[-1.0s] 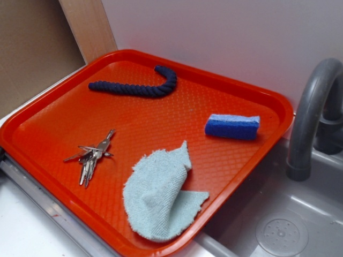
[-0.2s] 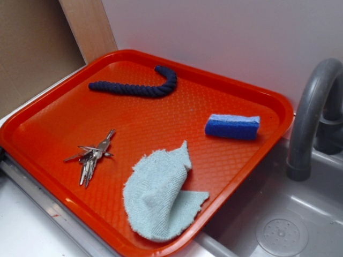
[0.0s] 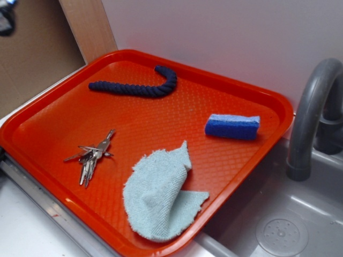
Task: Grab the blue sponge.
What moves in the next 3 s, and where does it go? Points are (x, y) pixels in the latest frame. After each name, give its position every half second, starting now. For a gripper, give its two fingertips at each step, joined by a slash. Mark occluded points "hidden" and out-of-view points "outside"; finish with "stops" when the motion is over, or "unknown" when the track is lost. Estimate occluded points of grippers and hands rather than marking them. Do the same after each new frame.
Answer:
blue sponge: (233, 127) (233, 127) (233, 127) (233, 127) (233, 127) (227, 125) (195, 112)
robot's right gripper: (12, 3)/(12, 24) (105, 21)/(89, 50) (170, 56)/(155, 81) (213, 84)/(200, 108) (238, 114)/(221, 141) (229, 124)/(221, 146) (189, 100)/(189, 115)

